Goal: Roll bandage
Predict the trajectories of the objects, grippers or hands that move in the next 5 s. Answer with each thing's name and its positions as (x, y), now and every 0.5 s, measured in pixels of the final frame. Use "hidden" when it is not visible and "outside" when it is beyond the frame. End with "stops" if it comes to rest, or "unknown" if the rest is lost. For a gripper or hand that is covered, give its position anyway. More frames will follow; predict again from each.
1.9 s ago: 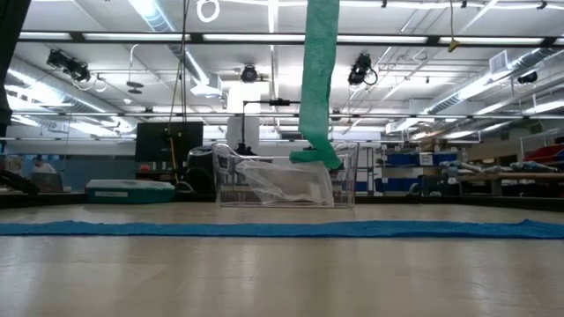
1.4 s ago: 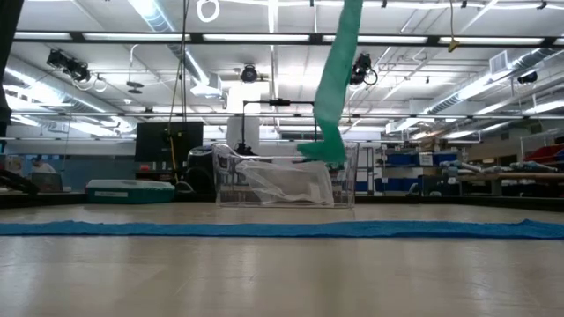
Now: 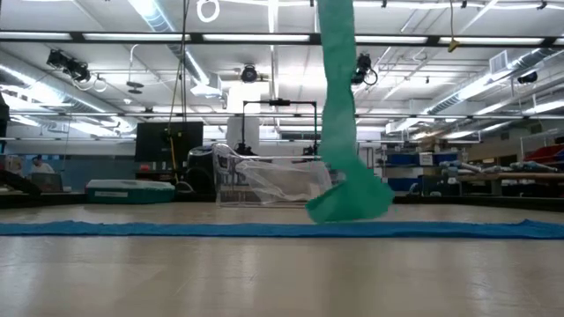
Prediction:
green bandage: (341, 124) (326, 114) (314, 107) (311, 108) (312, 108) (302, 108) (313, 109) stops

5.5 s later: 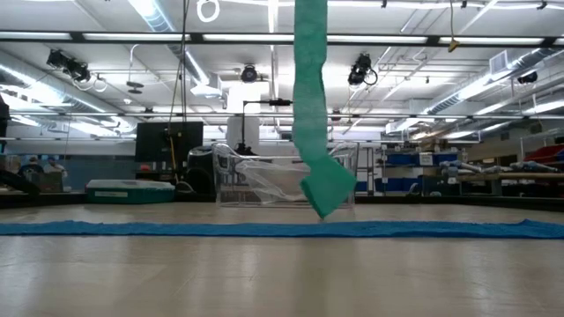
green bandage: (311, 109) (318, 107) (307, 105) (301, 103) (297, 103) (301, 103) (308, 102) (307, 102) (295, 101) (293, 98) (299, 102)

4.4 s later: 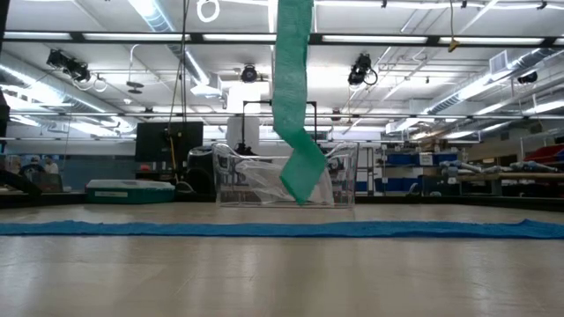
green bandage: (292, 98) (298, 101) (300, 102) (297, 95) (294, 103) (287, 110) (279, 109) (271, 108) (269, 106) stops

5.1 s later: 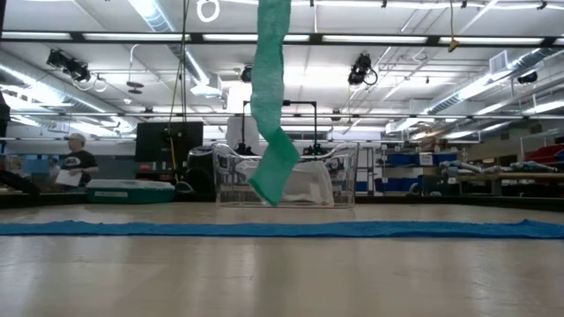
green bandage: (270, 103) (265, 95) (264, 95) (268, 108) (274, 108) (280, 108) (285, 106) (290, 106) (307, 106) (293, 107) (277, 105)

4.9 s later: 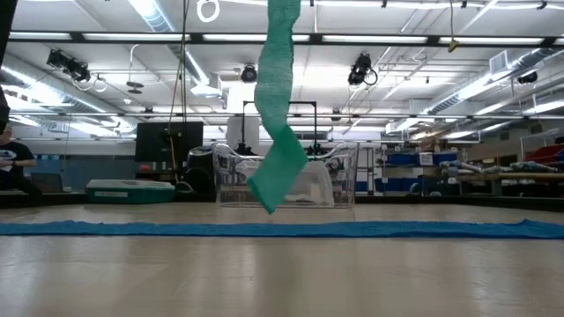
green bandage: (276, 108) (282, 95) (281, 93) (287, 100) (358, 111) (362, 97) (311, 107) (312, 101) (320, 95) (330, 92) (318, 81)

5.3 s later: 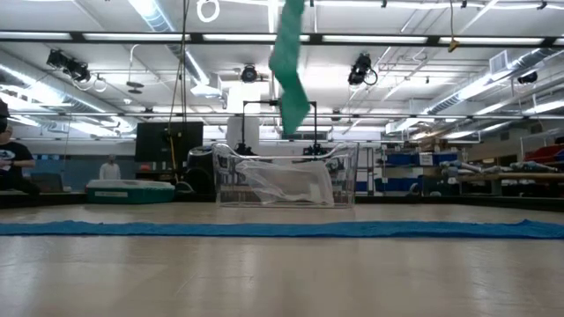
green bandage: (289, 69) (281, 77) (290, 71) (282, 71) (278, 80) (285, 81) (337, 92) (352, 97) (302, 104) (309, 102) (317, 99)

